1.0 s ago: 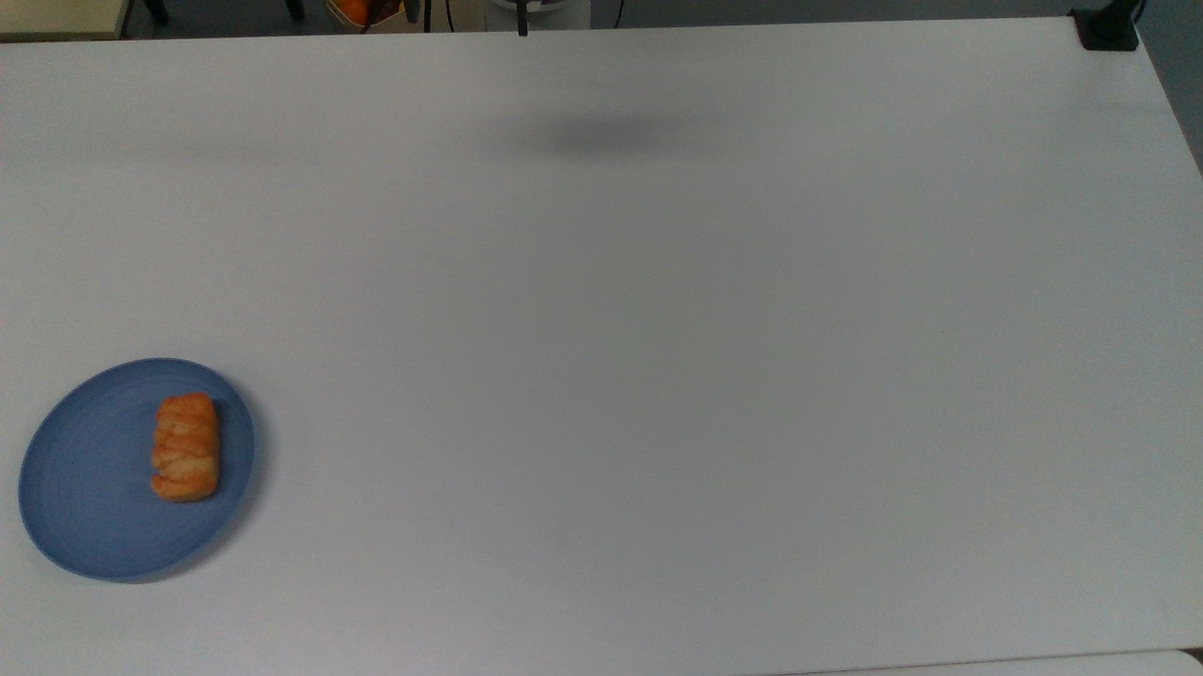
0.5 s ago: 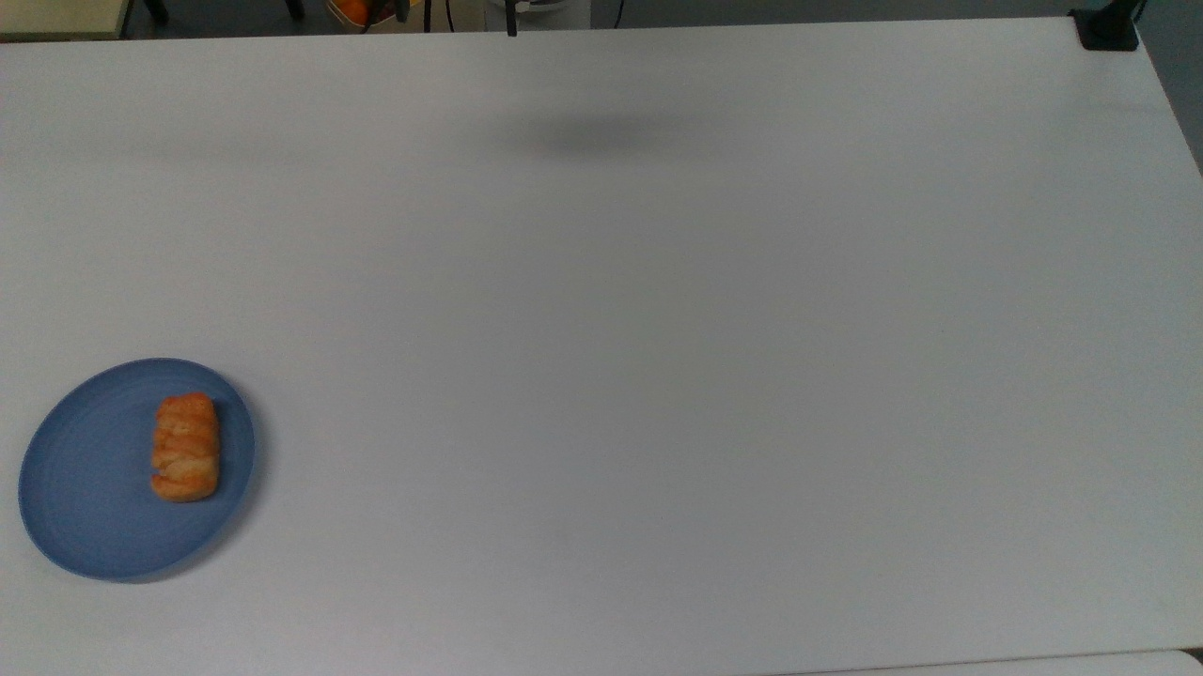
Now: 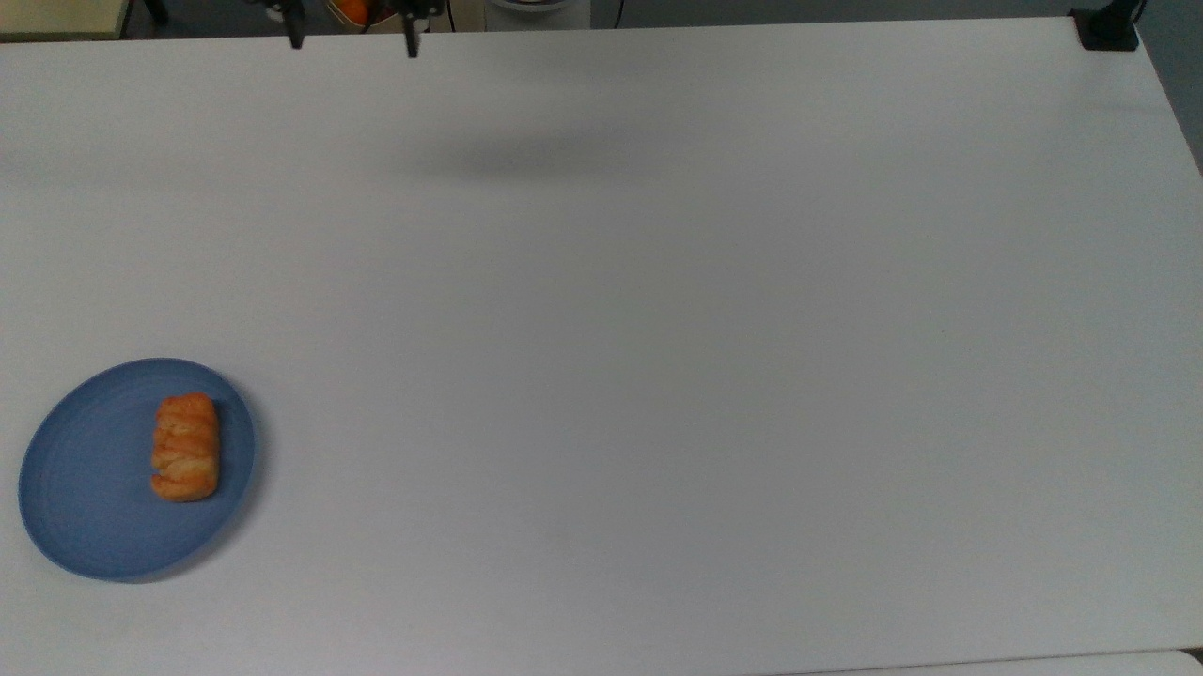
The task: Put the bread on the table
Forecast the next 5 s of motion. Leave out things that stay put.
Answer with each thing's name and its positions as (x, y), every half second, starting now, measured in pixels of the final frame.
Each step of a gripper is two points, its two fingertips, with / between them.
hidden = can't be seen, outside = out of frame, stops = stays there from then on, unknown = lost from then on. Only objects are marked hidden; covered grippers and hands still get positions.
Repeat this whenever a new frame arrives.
golden bread pastry: (186, 447) (186, 447) (186, 447) (186, 447) (186, 447) (181, 450) (158, 442) (167, 362) (192, 262) (192, 208) (189, 189)
gripper: (296, 48)/(402, 57) (132, 181)/(238, 200) (81, 300)/(183, 322) (109, 385)/(202, 404) (130, 415)/(212, 432) (153, 428)/(199, 438) (141, 426)/(175, 433) (131, 361)/(166, 369) (184, 236)/(215, 243) (161, 175)/(188, 185) (169, 153)/(210, 166)

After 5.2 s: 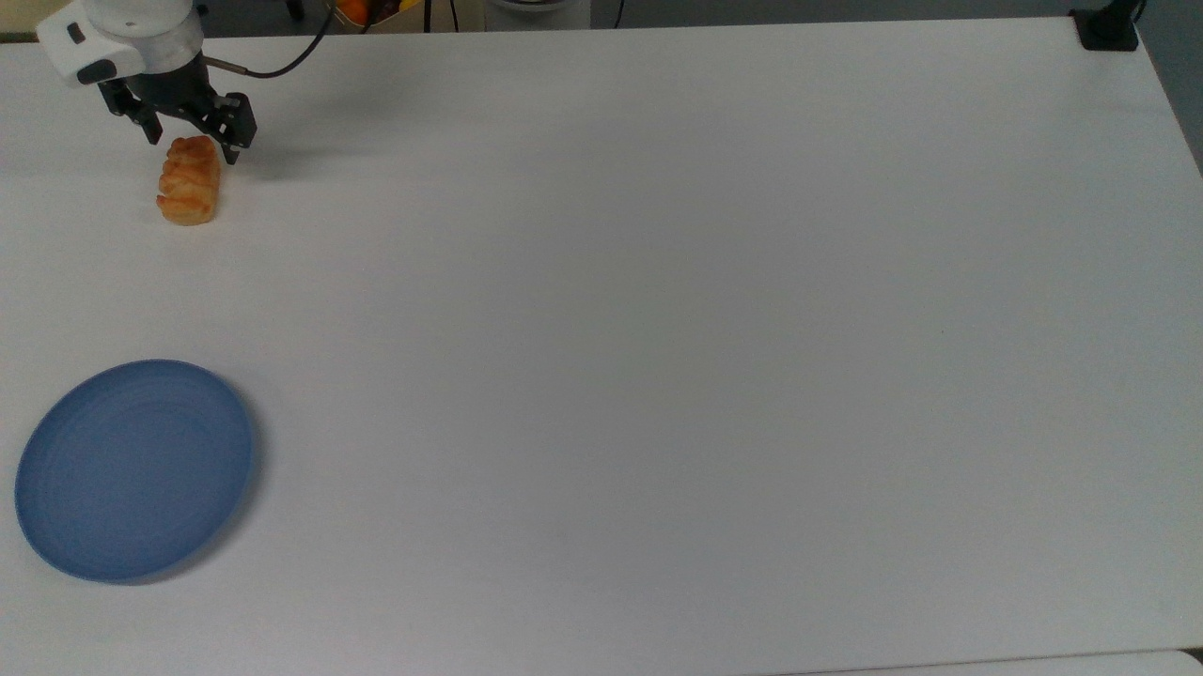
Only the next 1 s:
gripper: (159, 141)/(230, 159) (283, 187)/(374, 202) (407, 126)/(504, 136)

